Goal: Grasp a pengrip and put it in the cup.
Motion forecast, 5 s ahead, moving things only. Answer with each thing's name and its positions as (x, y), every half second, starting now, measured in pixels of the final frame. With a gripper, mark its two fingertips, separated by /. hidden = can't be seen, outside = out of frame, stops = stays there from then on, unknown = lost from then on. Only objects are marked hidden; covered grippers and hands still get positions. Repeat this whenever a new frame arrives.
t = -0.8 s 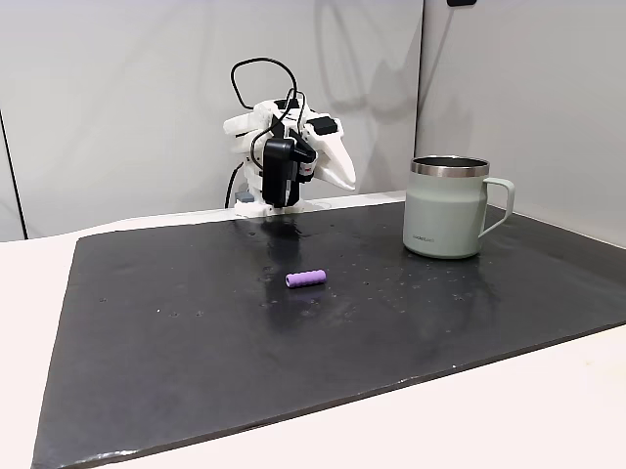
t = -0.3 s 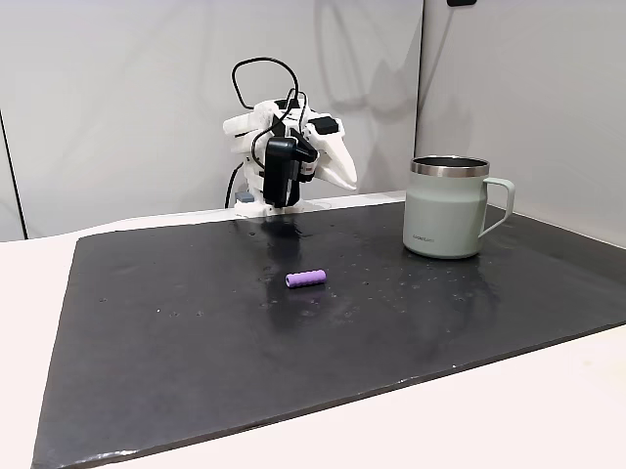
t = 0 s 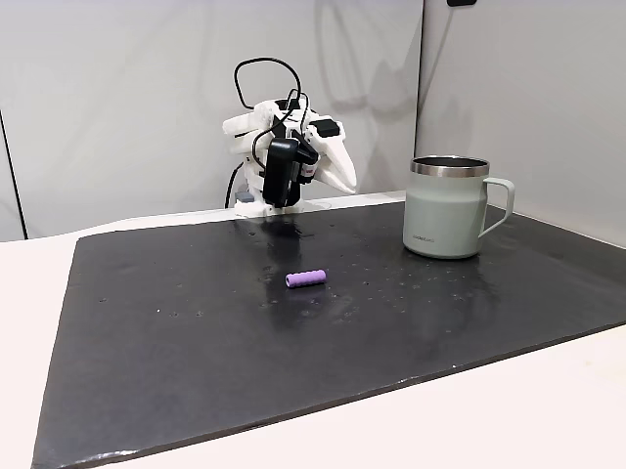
purple pen grip: (305, 278) (305, 278) (305, 278) (305, 278) (305, 278) (305, 278) (304, 275) (302, 269) (300, 243) (306, 150) (350, 107)
white robot gripper: (355, 187)/(353, 193) (343, 169)/(341, 175) (329, 158)/(325, 168) (314, 147)/(309, 161) (303, 192)/(299, 197) (305, 244)/(300, 237) (304, 262)/(299, 253) (301, 266)/(298, 257) (298, 247)/(296, 241) (304, 151)/(301, 149) (350, 108)/(343, 109)

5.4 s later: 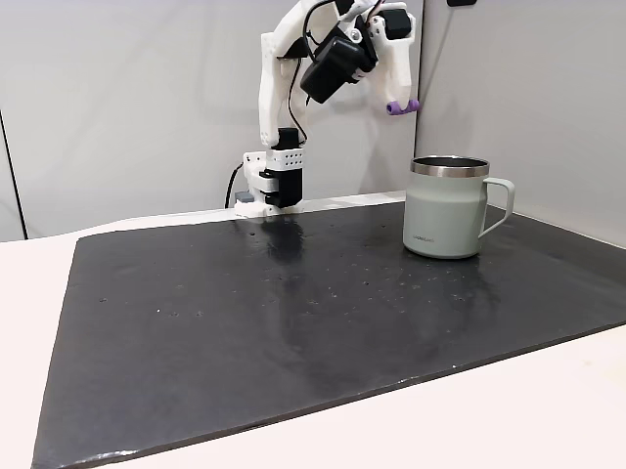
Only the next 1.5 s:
purple pen grip: (402, 107) (431, 116) hidden hidden
white robot gripper: (404, 107)/(395, 107) (434, 117)/(425, 117) (458, 105)/(431, 123) (482, 92)/(436, 128)

